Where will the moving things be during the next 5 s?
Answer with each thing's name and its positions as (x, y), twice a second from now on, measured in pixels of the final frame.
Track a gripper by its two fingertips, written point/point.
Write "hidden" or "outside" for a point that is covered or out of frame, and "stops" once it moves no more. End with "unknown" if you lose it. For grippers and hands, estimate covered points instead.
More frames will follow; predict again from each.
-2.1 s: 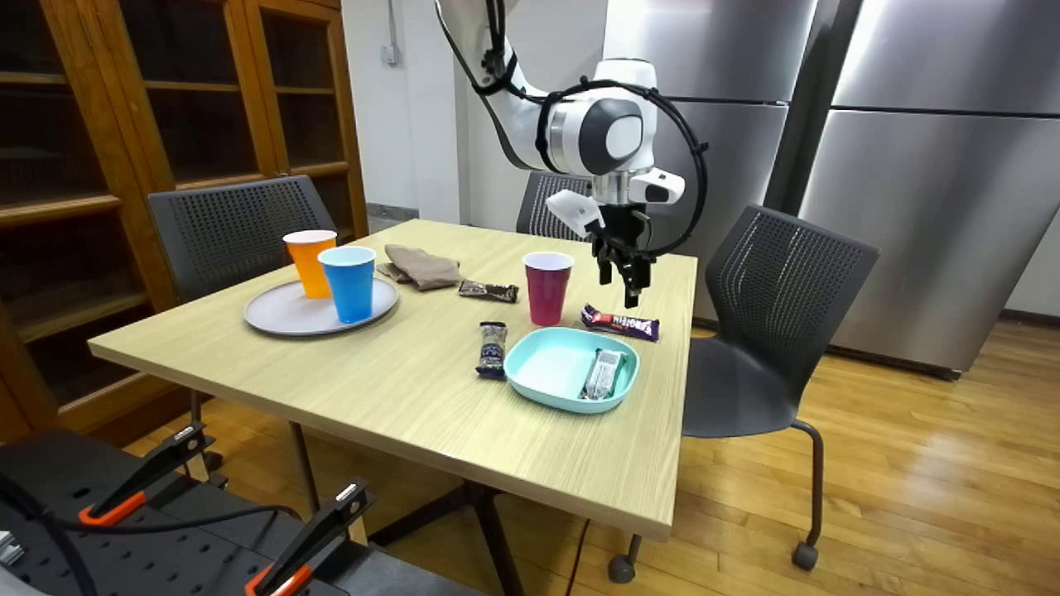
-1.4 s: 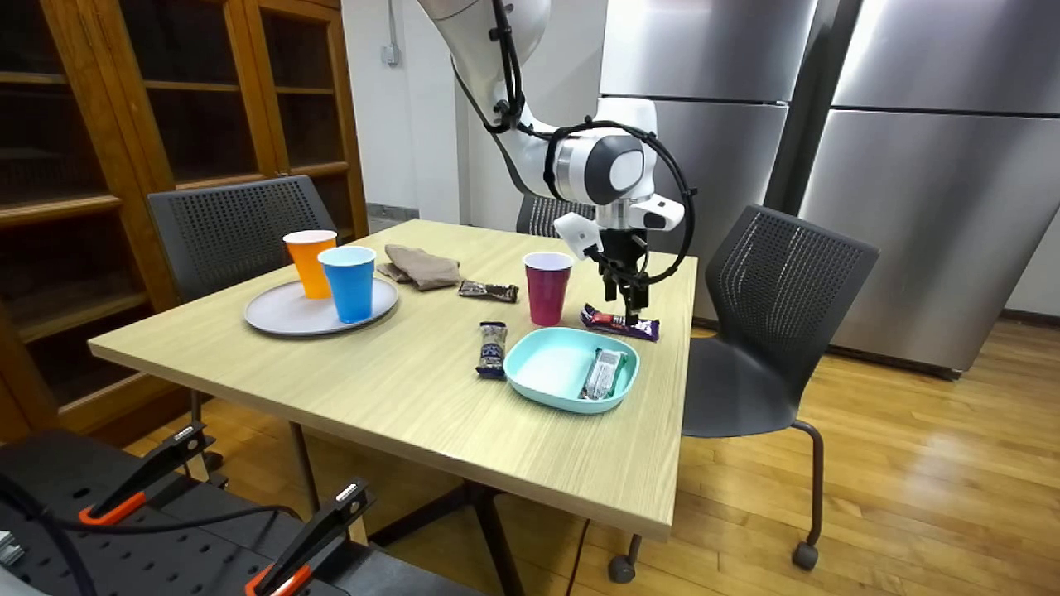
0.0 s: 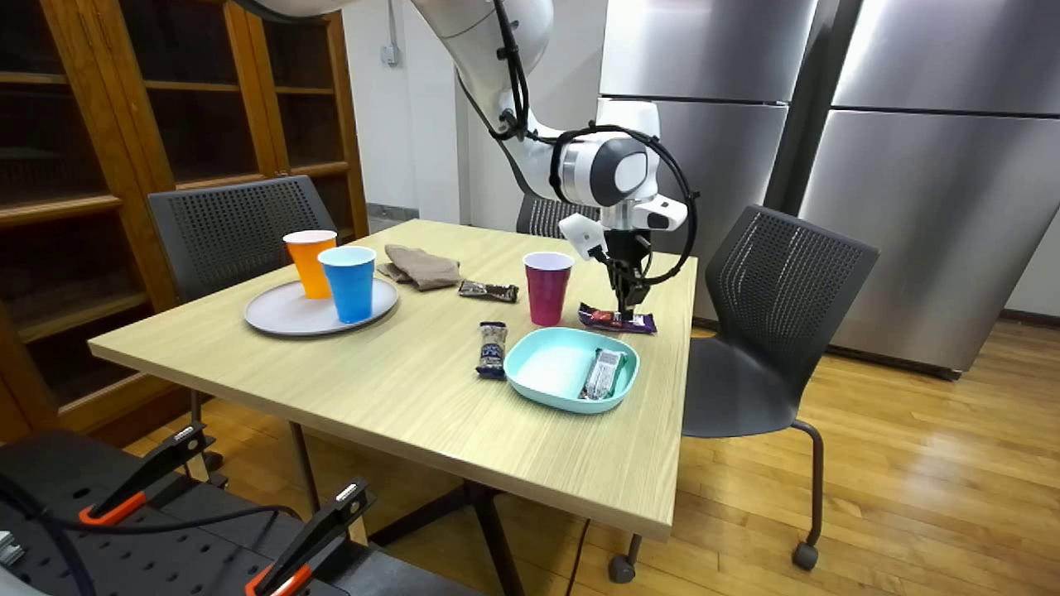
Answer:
purple snack bar: (618, 320) (620, 317) (634, 306) (644, 304) (641, 323) (621, 328) (601, 333) (583, 338) (581, 347) (571, 361) (571, 361)
gripper: (628, 322)/(624, 318) (630, 319)/(630, 319) (645, 303)/(644, 303) (655, 300)/(654, 300) (650, 317)/(650, 317) (626, 317)/(625, 317) (605, 322)/(604, 322) (586, 330)/(585, 330) (591, 334)/(587, 334) (611, 320)/(573, 323) (599, 306)/(542, 308)

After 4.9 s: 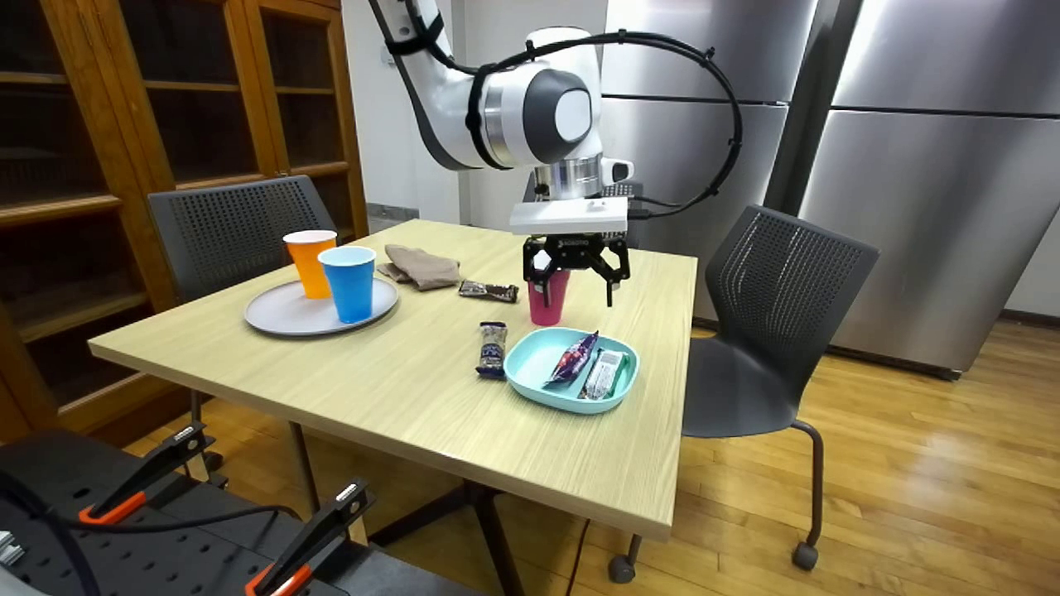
gripper: (609, 305)/(551, 307) (578, 310)/(522, 311) (578, 310)/(521, 311) (559, 311)/(504, 314) (531, 318)/(478, 322) (518, 329)/(466, 333) (515, 333)/(463, 337) (515, 339)/(464, 342) (504, 345)/(476, 347) (497, 344)/(485, 345) (501, 329)/(489, 330)

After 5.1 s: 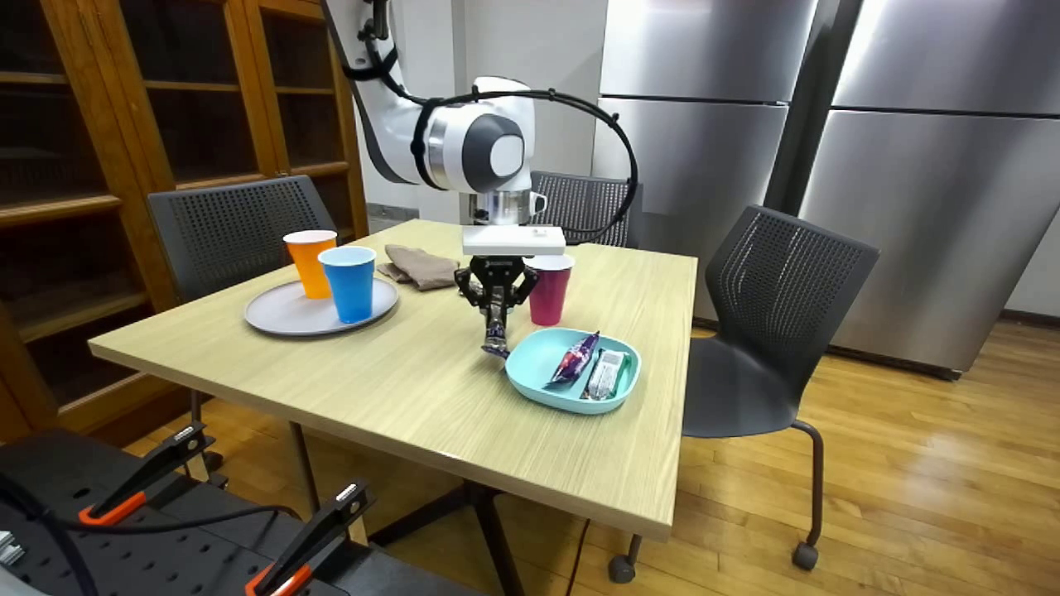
dark blue nut bar: (497, 328) (514, 328) (531, 329) (547, 330) (547, 343) (547, 357) stops
gripper: (501, 327)/(489, 328) (508, 319)/(495, 320) (532, 317)/(519, 317) (559, 325)/(545, 324) (563, 330)/(550, 328) (563, 332)/(541, 329) (581, 325)/(528, 319) (582, 304)/(526, 301) (571, 266)/(516, 268) (548, 247)/(496, 255) (541, 250)/(494, 259)

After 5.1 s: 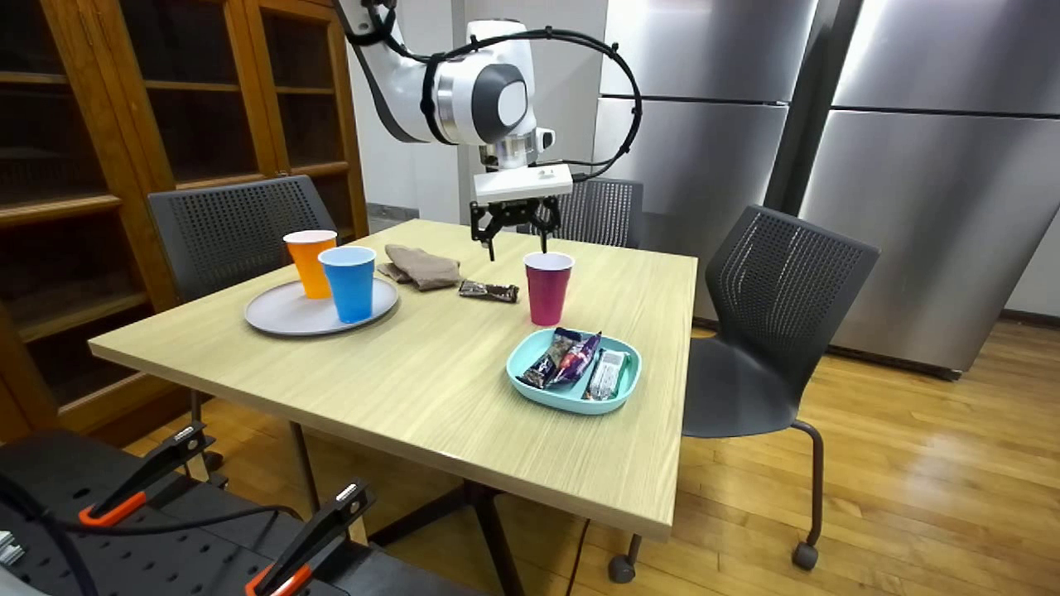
magenta plastic cup: (547, 286) (546, 286) (545, 286) (545, 286) (545, 286) (545, 286) (545, 283) (532, 279) (500, 281) (472, 274) (465, 257)
gripper: (541, 252)/(495, 260) (542, 257)/(498, 265) (544, 263)/(500, 271) (543, 274)/(498, 282) (541, 277)/(503, 284) (530, 283)/(518, 285) (529, 281)/(528, 281) (515, 277)/(515, 277) (478, 281)/(477, 281) (449, 276)/(447, 276) (445, 259)/(444, 259)

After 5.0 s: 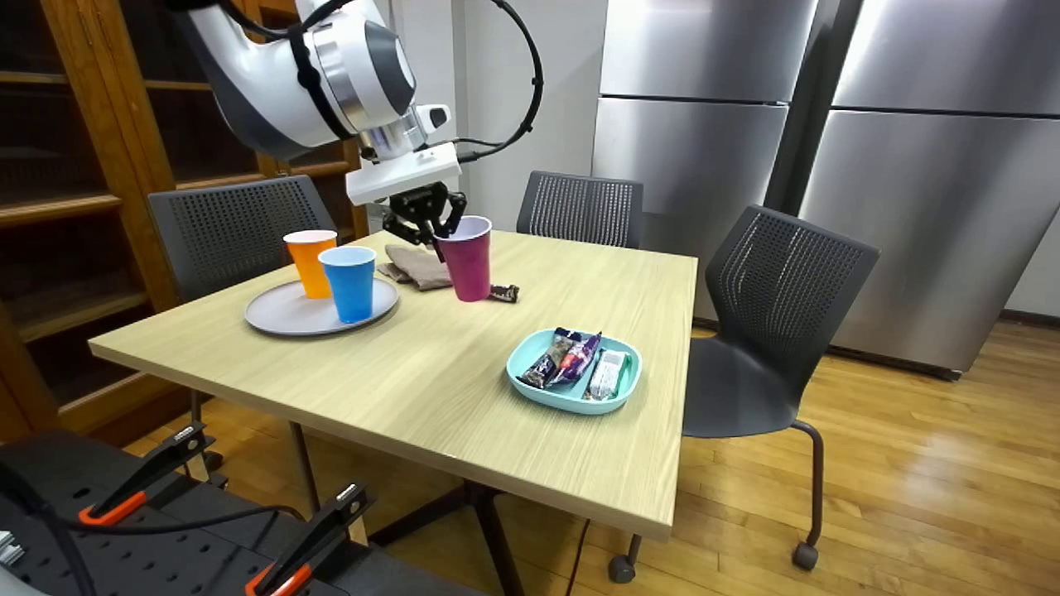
magenta plastic cup: (465, 257) (449, 242) (431, 215) (411, 180) (390, 156) (364, 148) (335, 161) (307, 181) (282, 202) (272, 232) (268, 250)
gripper: (445, 259)/(444, 259) (428, 243)/(427, 243) (413, 217)/(412, 218) (389, 182)/(388, 182) (371, 155)/(370, 156) (345, 147)/(344, 148) (314, 157)/(313, 158) (284, 178)/(283, 179) (258, 199)/(257, 199) (249, 228)/(248, 229) (245, 248)/(244, 248)

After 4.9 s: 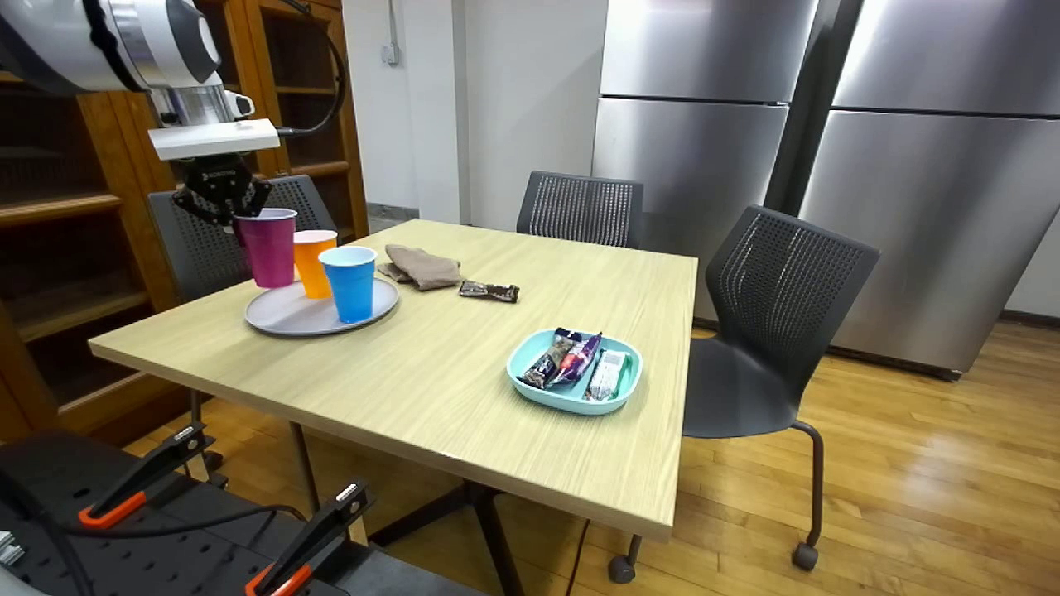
magenta plastic cup: (268, 247) (268, 261) (270, 272) (273, 276) (273, 281) stops
gripper: (245, 243)/(244, 243) (245, 258)/(243, 259) (245, 270)/(244, 270) (251, 275)/(250, 275) (251, 279)/(250, 279) (258, 280)/(243, 286) (270, 261)/(225, 277) (267, 236)/(212, 253) (298, 211)/(243, 227) (368, 195)/(316, 210) (421, 197)/(369, 209)

